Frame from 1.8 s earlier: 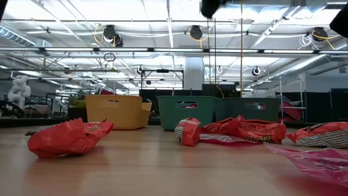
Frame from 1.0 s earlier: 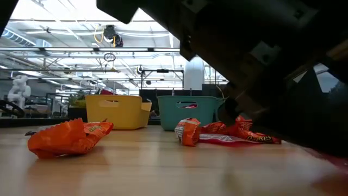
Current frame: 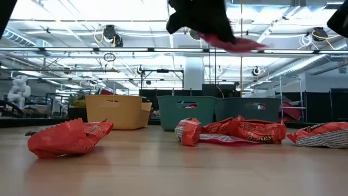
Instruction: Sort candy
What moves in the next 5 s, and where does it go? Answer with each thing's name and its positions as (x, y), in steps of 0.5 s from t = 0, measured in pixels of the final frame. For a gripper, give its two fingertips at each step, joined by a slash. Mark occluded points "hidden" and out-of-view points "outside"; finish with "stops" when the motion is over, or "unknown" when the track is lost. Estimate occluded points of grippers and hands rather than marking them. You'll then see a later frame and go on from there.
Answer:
pink translucent candy wrapper: (231, 43) (151, 73) (125, 90) hidden hidden hidden hidden hidden hidden hidden hidden
orange Reese's wrapper: (257, 130) (257, 130) (257, 130) (257, 130) (257, 130) (257, 130) (257, 130) (257, 130) (257, 112) (258, 93) (247, 54)
robot's left gripper: (232, 44)/(232, 44) (152, 70)/(152, 70) (118, 90)/(119, 89) (119, 90)/(128, 85) (117, 82)/(127, 76) (103, 79)/(113, 72) (96, 80)/(105, 72) (94, 79)/(102, 71) (94, 79)/(102, 71) (96, 78)/(104, 69) (97, 77)/(105, 69)
robot's right gripper: outside outside/(331, 23) outside/(308, 21) outside/(300, 23) outside/(300, 22) outside/(300, 22) outside/(281, 19) (268, 65)/(266, 74) (268, 133)/(265, 132) (263, 124)/(263, 124) (251, 51)/(251, 52)

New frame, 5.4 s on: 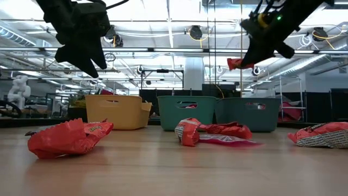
orange Reese's wrapper: (240, 64) (252, 108) hidden hidden hidden hidden hidden hidden hidden hidden hidden
orange Reese's wrapper: (322, 135) (322, 135) (322, 135) (322, 135) (322, 135) (320, 121) (291, 85) (247, 76) hidden hidden hidden
robot's right gripper: (243, 65)/(243, 66) (240, 70)/(247, 73) (239, 59)/(249, 65) (260, 45)/(261, 57) (322, 102)/(303, 108) (333, 161)/(323, 158) (273, 69)/(273, 69) (243, 78)/(244, 78) (239, 86)/(248, 89) (225, 59)/(235, 72) (239, 56)/(242, 70)

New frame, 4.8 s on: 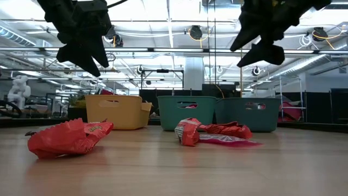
orange Reese's wrapper: (227, 130) (227, 130) (229, 126) (235, 90) (243, 70) hidden hidden hidden hidden hidden hidden
pink translucent candy wrapper: (226, 140) (226, 140) (223, 140) (223, 140) (223, 140) (223, 140) (223, 140) (223, 140) (223, 140) (222, 139) (212, 114)
orange Reese's wrapper: (188, 132) (188, 132) (187, 132) (187, 132) (187, 132) (187, 132) (187, 132) (187, 132) (187, 132) (182, 132) (167, 132)
robot's left gripper: (99, 76)/(107, 67) (99, 76)/(107, 67) (99, 76)/(107, 67) (99, 76)/(107, 67) (106, 72)/(114, 62) (110, 70)/(119, 57) (107, 82)/(120, 70) (129, 78)/(144, 66) (208, 64)/(208, 66) (217, 148)/(204, 163) (208, 148)/(208, 149)
robot's right gripper: (230, 52)/(237, 66) (231, 79)/(229, 88) (223, 144)/(223, 144) (227, 78)/(227, 79) (243, 72)/(243, 72) (241, 81)/(248, 83) (242, 82)/(251, 87) (257, 84)/(264, 89) (269, 80)/(275, 87) (280, 76)/(285, 85) (277, 73)/(284, 83)

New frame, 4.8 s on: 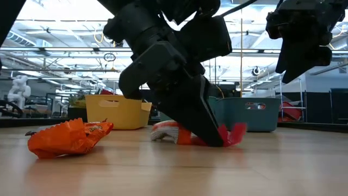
pink translucent candy wrapper: (220, 137) (197, 70) (169, 77) (142, 83) (114, 90) hidden hidden hidden hidden hidden hidden
orange Reese's wrapper: (172, 132) (158, 130) (158, 130) (158, 130) (158, 130) (157, 130) (155, 130) (170, 100) (195, 49) (252, 46) hidden
robot's left gripper: (205, 165)/(201, 170) (212, 67)/(213, 66) (160, 58)/(161, 57) (126, 88)/(127, 87) (126, 88)/(128, 87) (124, 90)/(130, 86) (122, 91)/(128, 87) (123, 91)/(128, 86) (123, 90)/(129, 86) (124, 90)/(130, 85) (121, 80)/(123, 73)
robot's right gripper: (278, 74)/(284, 83) (258, 64)/(266, 74) (230, 58)/(239, 70) (204, 66)/(211, 81) (173, 86)/(181, 98) (144, 99)/(156, 105) (151, 109)/(163, 113) (152, 144)/(160, 144) (192, 59)/(193, 60) (249, 49)/(250, 49) (253, 76)/(260, 79)

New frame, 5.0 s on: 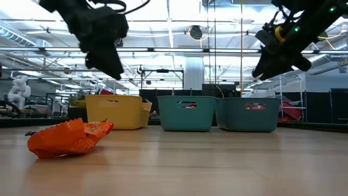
red and white candy wrapper: (73, 130) (73, 130) (73, 130) (73, 130) (73, 130) (79, 125) (126, 94) (184, 57) (185, 79) (187, 102) (187, 106)
robot's left gripper: (121, 80)/(123, 73) (88, 68)/(80, 57) (98, 56)/(91, 41) (103, 68)/(104, 56) (97, 95)/(86, 92) (90, 151)/(85, 154) (173, 37)/(174, 36) (184, 55)/(186, 54) (184, 56)/(188, 53) (177, 65)/(185, 58) (164, 65)/(166, 57)
robot's right gripper: (253, 76)/(260, 79) (259, 78)/(268, 83) (257, 76)/(267, 83) (255, 74)/(265, 81) (253, 72)/(263, 80) (254, 73)/(264, 81) (252, 71)/(261, 80) (248, 71)/(257, 79) (249, 71)/(257, 80) (249, 71)/(257, 80) (235, 26)/(233, 42)

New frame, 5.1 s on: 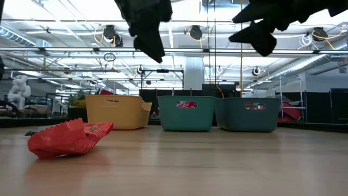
orange Reese's wrapper: (68, 138) (68, 138) (92, 109) (116, 80) (140, 51) (190, 69) (240, 87) hidden hidden hidden hidden
robot's left gripper: (161, 64)/(163, 57) (121, 57)/(120, 49) (84, 53)/(73, 39) (60, 47)/(38, 30) (60, 36)/(35, 13) (62, 30)/(37, 5) (90, 20)/outside (111, 19)/outside (112, 26)/outside (54, 66)/(44, 35) outside
robot's right gripper: (232, 22)/(230, 39) (186, 48)/(184, 57) (72, 71)/(87, 83) (49, 167)/(68, 164) (129, 51)/(129, 51) (201, 35)/(201, 35) (235, 83)/(235, 83) (235, 88)/(238, 89) (230, 75)/(235, 81) (235, 68)/(239, 79) (228, 66)/(232, 79)

